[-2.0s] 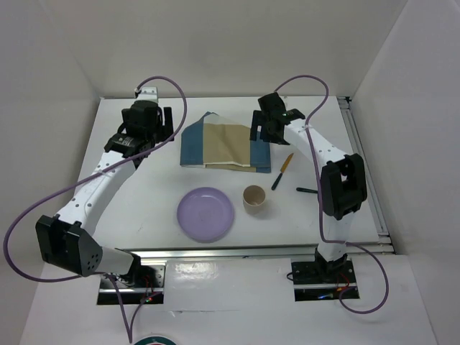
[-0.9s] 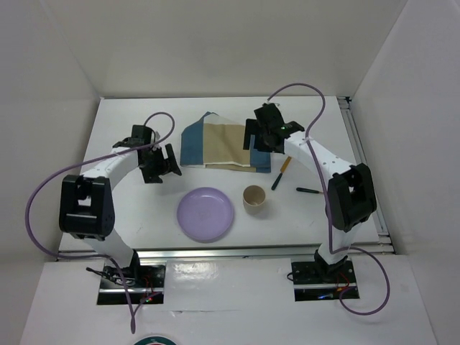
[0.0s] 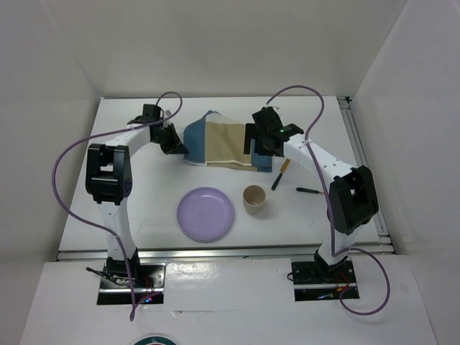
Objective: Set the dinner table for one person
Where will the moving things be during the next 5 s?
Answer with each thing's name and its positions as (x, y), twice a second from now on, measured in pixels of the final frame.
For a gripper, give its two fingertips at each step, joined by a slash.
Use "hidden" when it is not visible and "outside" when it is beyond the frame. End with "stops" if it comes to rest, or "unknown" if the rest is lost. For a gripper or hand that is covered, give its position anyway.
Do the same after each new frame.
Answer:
blue and tan cloth placemat: (226, 144) (215, 142) (217, 150) (216, 152) (216, 152) (219, 150) (219, 146) (219, 142) (216, 130) (215, 135) (217, 141)
robot's left gripper: (186, 151)/(186, 151) (179, 96)/(179, 96) (246, 123)/(259, 121) (189, 141)/(194, 139) (175, 191)/(188, 179) (190, 181)/(190, 180) (181, 162)/(181, 162) (180, 156)/(180, 156) (158, 117)/(158, 117) (140, 114)/(140, 114) (149, 108)/(152, 104)
robot's right gripper: (249, 151)/(272, 153) (251, 151)/(274, 153) (271, 144)/(293, 151) (272, 144)/(292, 151) (260, 144)/(273, 152) (263, 140)/(275, 149) (265, 133)/(274, 144) (264, 141)/(265, 141) (267, 110)/(267, 110) (275, 94)/(275, 94) (255, 84)/(259, 86)

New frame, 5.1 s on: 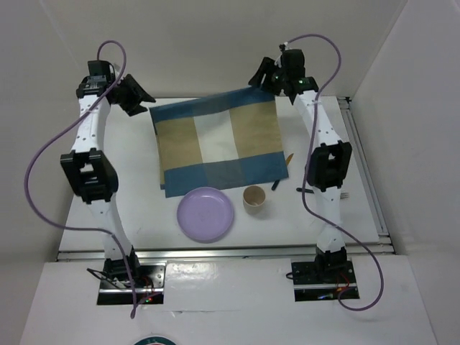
blue and tan cloth placemat: (218, 142) (218, 153) (218, 153) (218, 153) (217, 159) (216, 162) (215, 163) (215, 163) (217, 163) (220, 162) (223, 162)
beige cup: (254, 199) (254, 199) (254, 199) (254, 199) (254, 201) (254, 202) (254, 202) (254, 202) (253, 190) (255, 155) (261, 126)
robot's left gripper: (146, 109)/(154, 100) (160, 129)/(160, 129) (171, 174)/(171, 174) (171, 162)/(171, 162) (166, 168)/(166, 168) (165, 176)/(165, 176) (160, 178)/(162, 177) (154, 160)/(162, 156) (158, 163)/(165, 160) (167, 160)/(174, 156) (153, 157)/(170, 150)
robot's right gripper: (250, 83)/(262, 88) (270, 128)/(270, 128) (264, 148)/(264, 148) (263, 160)/(263, 160) (265, 171)/(265, 171) (267, 167)/(267, 167) (257, 155)/(276, 159) (258, 198)/(277, 201) (266, 199)/(266, 199) (270, 145)/(270, 145) (272, 127)/(272, 127)

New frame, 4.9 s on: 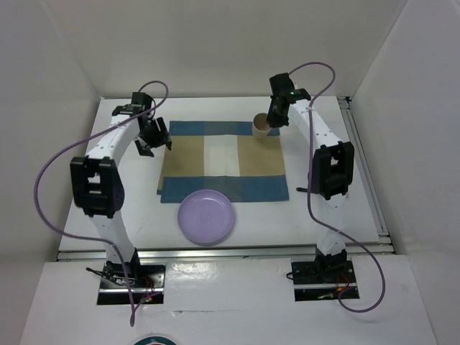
purple plate: (206, 217) (206, 217) (206, 217) (213, 197) (218, 167) stops
robot's left gripper: (154, 156)/(170, 149) (165, 205)/(185, 199) (170, 223)/(187, 216) (183, 212)/(183, 212) (194, 161)/(194, 161) (188, 172)/(204, 165) (182, 160)/(199, 153) (199, 174)/(216, 172) (210, 188)/(225, 188) (211, 181)/(226, 181) (211, 182)/(226, 182)
robot's right gripper: (273, 126)/(273, 126) (264, 127)/(279, 131) (263, 117)/(283, 123) (281, 123)/(303, 131) (283, 175)/(305, 184) (275, 197)/(292, 208) (276, 192)/(283, 197) (278, 181)/(278, 181) (274, 182)/(281, 186) (286, 170)/(299, 175) (287, 176)/(296, 180)

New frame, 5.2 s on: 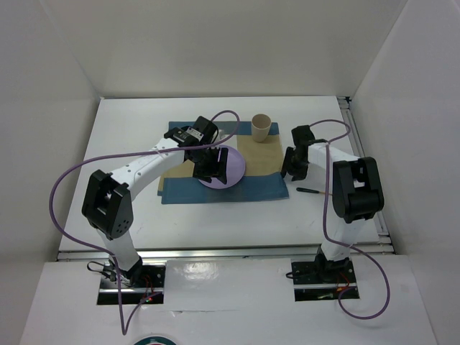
gold knife with dark handle: hidden hidden (277, 171) (285, 171) (292, 168) (272, 155) (261, 169) stops
robot's left gripper: (211, 181)/(226, 182) (211, 182)/(226, 182) (211, 182)/(226, 182) (211, 182)/(226, 183) (210, 182)/(225, 182) (200, 177)/(216, 177) (191, 175)/(208, 174) stops
robot's right gripper: (283, 176)/(293, 179) (278, 176)/(289, 179) (274, 178)/(286, 180) (276, 180)/(280, 181) (297, 179)/(300, 180) (270, 164)/(273, 165) (259, 178)/(264, 179) (283, 156)/(300, 163) (301, 189)/(314, 202) (303, 184)/(311, 194) (304, 177)/(315, 190)

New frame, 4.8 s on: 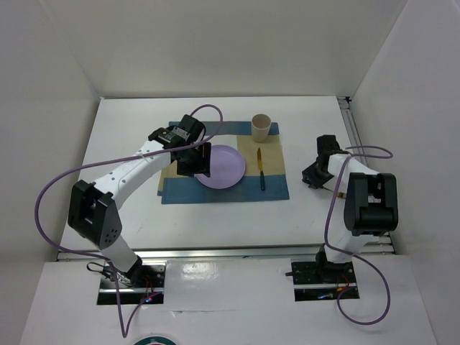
gold fork with dark handle: (327, 189) (326, 186) (324, 183) (325, 182) (329, 179) (331, 179) (329, 181) (326, 187) (326, 187) (321, 182) (294, 161)
robot's right gripper: (306, 180)/(311, 186) (305, 176)/(316, 190) (305, 166)/(316, 179) (307, 165)/(322, 181) (312, 162)/(327, 177) (312, 142)/(328, 157) (292, 151)/(309, 163) (292, 173)/(311, 184) (303, 184)/(319, 200) (309, 190)/(314, 196) (306, 185)/(310, 187)

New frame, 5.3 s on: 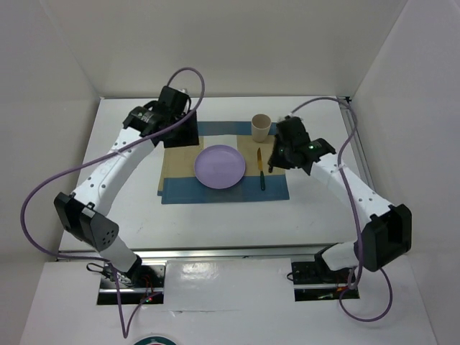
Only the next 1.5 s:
gold fork with dark handle: (276, 146) (239, 151) (210, 157) (186, 162)
robot's left gripper: (180, 144)/(197, 143) (145, 135)/(164, 129) (145, 146)/(164, 139) (144, 147)/(164, 140)
robot's right gripper: (270, 162)/(274, 163) (195, 157)/(198, 157) (183, 169)/(186, 169) (175, 169)/(186, 170)

